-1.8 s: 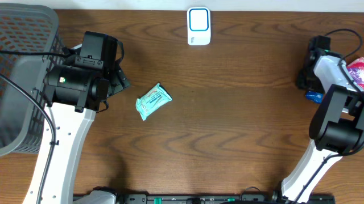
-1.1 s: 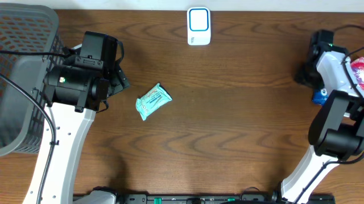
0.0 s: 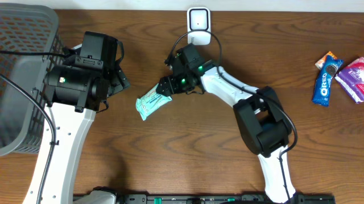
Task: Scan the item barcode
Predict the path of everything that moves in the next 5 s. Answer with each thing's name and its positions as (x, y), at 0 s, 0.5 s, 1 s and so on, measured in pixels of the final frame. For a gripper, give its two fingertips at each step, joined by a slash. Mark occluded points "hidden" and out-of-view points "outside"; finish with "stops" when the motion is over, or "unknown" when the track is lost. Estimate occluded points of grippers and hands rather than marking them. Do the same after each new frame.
mint green wipes packet: (154, 101) (149, 103) (164, 93) (169, 92) (168, 93) (165, 94) hidden hidden hidden hidden (217, 90)
right gripper: (158, 92)/(162, 86) (156, 100)/(159, 96) (173, 90)/(173, 84) (184, 86)/(182, 73) (169, 90)/(169, 81) (173, 90)/(175, 86) (193, 86)/(196, 81) (213, 81)/(216, 77) (210, 79)/(213, 73) (201, 77)/(204, 69) (197, 80)/(200, 72)

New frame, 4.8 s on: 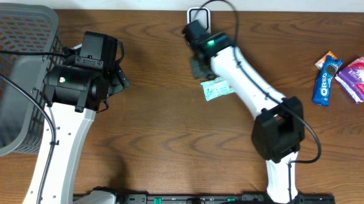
mint green wipes packet: (219, 88) (213, 92) (207, 97) (206, 98) (205, 94) (206, 92) (203, 87) (200, 83) (198, 79) stops
right gripper: (196, 76)/(199, 67) (200, 85)/(202, 79) (201, 92)/(205, 89) (200, 98)/(204, 91) (207, 100)/(207, 88) (203, 83)/(209, 81) (200, 84)/(206, 79) (198, 89)/(202, 78) (199, 92)/(202, 77) (202, 86)/(204, 72) (200, 82)/(203, 70)

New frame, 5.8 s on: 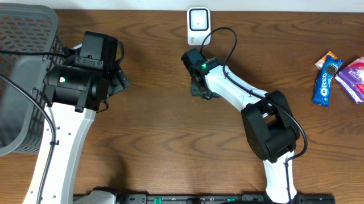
mint green wipes packet: hidden (210, 80) hidden hidden hidden (197, 73) (197, 73) hidden hidden (194, 71) (203, 82)
right gripper: (195, 93)/(205, 78) (197, 85)/(209, 70) (193, 81)/(207, 67) (194, 82)/(205, 70) (196, 77)/(203, 68) (197, 69)/(201, 64) (188, 70)/(193, 59) (183, 83)/(193, 68) (186, 79)/(192, 69) (190, 75)/(193, 69) (200, 85)/(202, 82)

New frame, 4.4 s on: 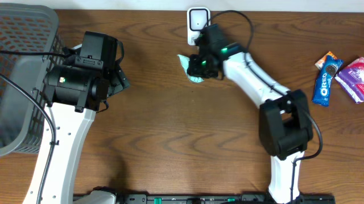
mint green wipes packet: (192, 69) (201, 80) (206, 86) (208, 87) (208, 87) (202, 85) (193, 56) (203, 59) stops
right gripper: (188, 73)/(191, 67) (198, 83)/(200, 80) (206, 85)/(209, 81) (211, 82)/(217, 73) (205, 84)/(210, 78) (202, 87)/(204, 84) (200, 47)/(201, 45) (202, 58)/(204, 56) (206, 53)/(208, 48) (206, 54)/(208, 47) (201, 64)/(202, 61)

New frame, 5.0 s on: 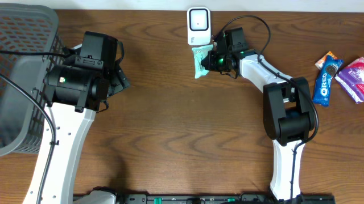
mint green wipes packet: (203, 61) (197, 55) (200, 20) (217, 18) (277, 48) (337, 77) (342, 107) stops
right gripper: (201, 64)/(202, 61) (196, 58)/(197, 55) (197, 24)/(198, 21) (213, 23)/(214, 20) (271, 48)/(270, 44) (329, 73)/(325, 67) (328, 81)/(323, 73) (305, 109)/(302, 94) (281, 138)/(281, 116) (268, 163)/(267, 138) (262, 155)/(267, 133)

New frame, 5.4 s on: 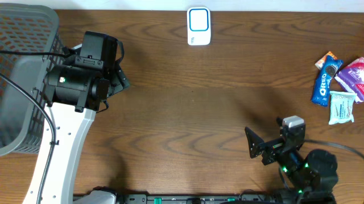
left gripper: (127, 86)/(98, 63) (127, 86)/(98, 63) (127, 86)/(98, 63) (127, 86)/(98, 63) (127, 86)/(98, 63) (127, 86)/(98, 63) (127, 86)/(98, 63) (127, 86)/(98, 63) (131, 91)/(99, 74) (135, 97)/(101, 87) (139, 103)/(102, 100)
right gripper: (246, 128)/(279, 118) (248, 122)/(281, 112) (251, 120)/(285, 112) (253, 119)/(286, 112) stops

